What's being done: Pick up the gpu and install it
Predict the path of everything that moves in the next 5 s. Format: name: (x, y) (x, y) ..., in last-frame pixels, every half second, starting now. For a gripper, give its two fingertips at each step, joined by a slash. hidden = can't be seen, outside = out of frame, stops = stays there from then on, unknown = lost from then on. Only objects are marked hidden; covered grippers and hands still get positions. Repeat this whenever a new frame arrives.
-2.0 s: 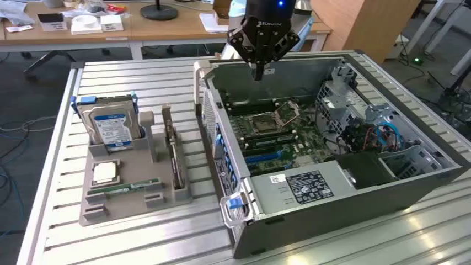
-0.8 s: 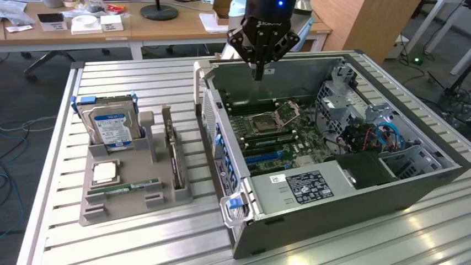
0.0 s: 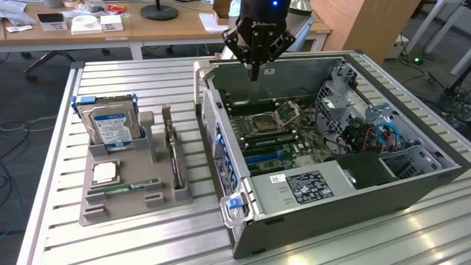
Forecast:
gripper: (251, 79)/(251, 79) (248, 79)/(248, 79) (245, 80)/(244, 80) (241, 80)/(240, 80) (237, 81)/(237, 81) (233, 82)/(233, 82) (229, 83)/(229, 83) (225, 83)/(224, 83) (220, 84)/(220, 84) (215, 85)/(215, 85) (209, 86)/(209, 86)

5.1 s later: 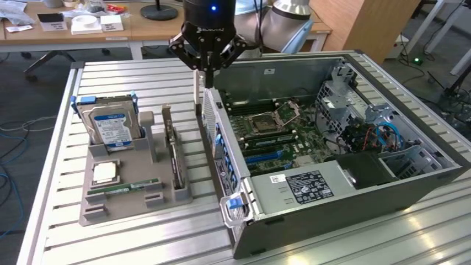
gripper: (208, 86)/(208, 86) (203, 86)/(203, 86) (199, 87)/(199, 87) (196, 88)/(195, 88) (192, 88)/(192, 88) (190, 88)/(190, 88) (189, 89)/(188, 89) (183, 89)/(182, 89) (177, 91)/(176, 91) (173, 92)/(172, 92) (167, 93)/(167, 93)

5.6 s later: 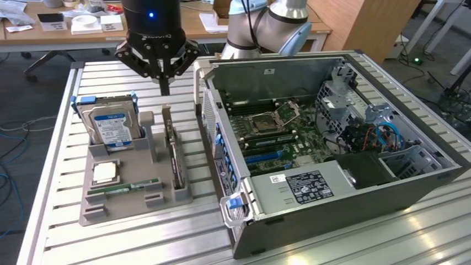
gripper: (165, 93)/(165, 93) (164, 93)/(164, 93) (163, 94)/(163, 94) (164, 95)/(163, 95) (164, 98)/(164, 98) (164, 101)/(164, 101) (165, 105)/(164, 105) (165, 109)/(165, 109) stops

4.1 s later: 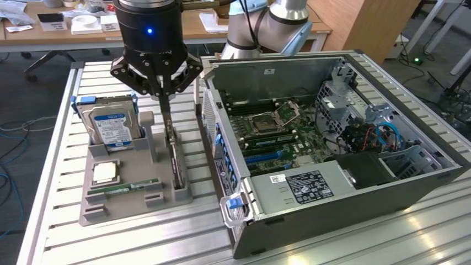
gripper: (165, 110)/(165, 110) (165, 110)/(165, 110) (165, 110)/(165, 110) (168, 110)/(163, 111) (175, 109)/(156, 111) (177, 109)/(154, 111) (177, 109)/(154, 111) (177, 109)/(154, 111) (177, 111)/(154, 113) (177, 115)/(155, 116) (177, 118)/(155, 120)

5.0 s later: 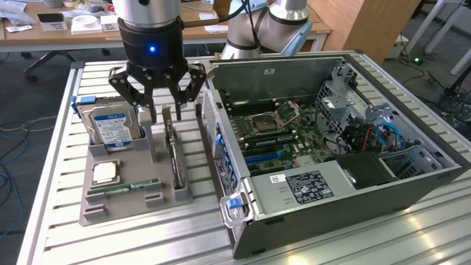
gripper: (177, 118)/(155, 120) (178, 121)/(156, 122) (178, 122)/(156, 124) (178, 124)/(156, 126) (178, 126)/(157, 128) stops

